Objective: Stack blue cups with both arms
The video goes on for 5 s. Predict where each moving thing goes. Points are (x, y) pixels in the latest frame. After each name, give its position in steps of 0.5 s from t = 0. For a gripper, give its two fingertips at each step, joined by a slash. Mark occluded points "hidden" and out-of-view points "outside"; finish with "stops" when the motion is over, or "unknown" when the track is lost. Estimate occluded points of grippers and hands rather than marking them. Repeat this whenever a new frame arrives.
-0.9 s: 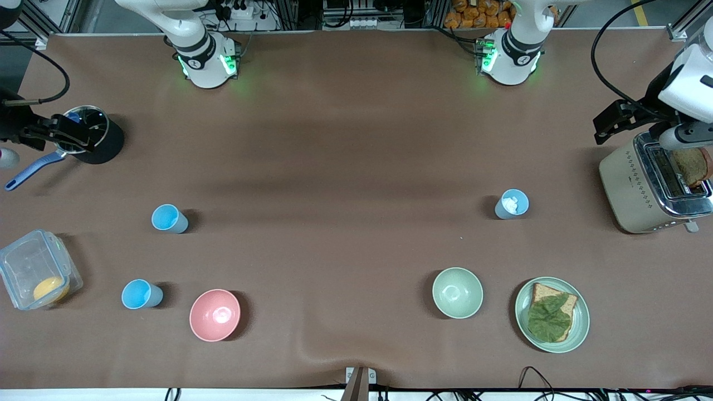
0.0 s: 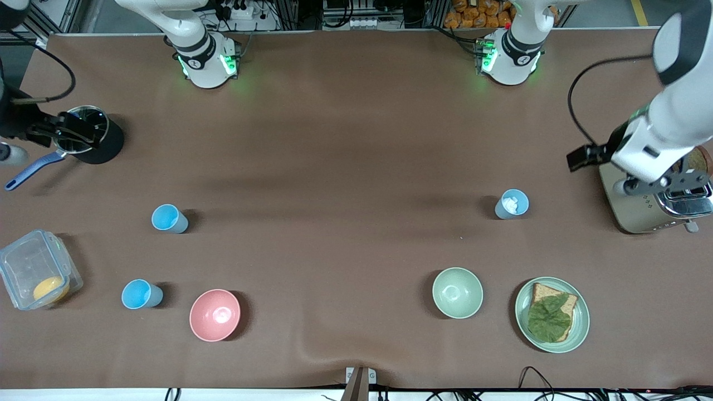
blue cup with white contents: (511, 204) (511, 204) (511, 204) (510, 204) (495, 204) (442, 199) (389, 193) (358, 190) stops
empty blue cup: (169, 218) (169, 218) (169, 218) (169, 218) (169, 218) (170, 217) (171, 217) (172, 216) (179, 215) (213, 212) (278, 200)
robot's left gripper: (573, 168)/(616, 162) (545, 198)/(579, 192) (524, 202)/(552, 198) (519, 206)/(538, 203) (506, 205)/(507, 205) (430, 191)/(431, 190) (374, 182)/(375, 182) (361, 191)/(369, 187) (411, 203)/(444, 189) (535, 195)/(576, 188) (594, 164)/(640, 158)
robot's right gripper: (52, 143)/(97, 144) (66, 152)/(107, 155) (87, 182)/(122, 186) (107, 202)/(140, 206) (125, 215)/(155, 219) (141, 213)/(169, 216) (153, 213)/(167, 215) (160, 214)/(161, 214) (165, 213)/(166, 213) (197, 211)/(199, 211) (269, 197)/(270, 197)

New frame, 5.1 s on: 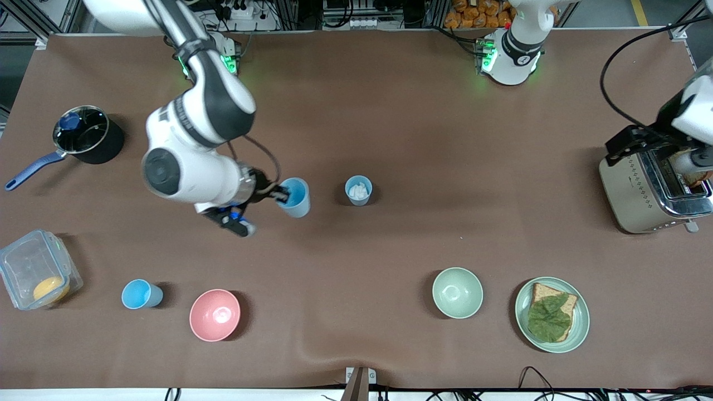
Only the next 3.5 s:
empty blue cup: (294, 197) (343, 176) (357, 182) stops
robot's right gripper: (284, 191)/(285, 191) (334, 169)/(335, 170) (348, 173)/(349, 174) (356, 170)/(357, 171) (354, 172)/(356, 175) (319, 161)/(340, 180) (241, 162)/(272, 177) (137, 172)/(169, 176)

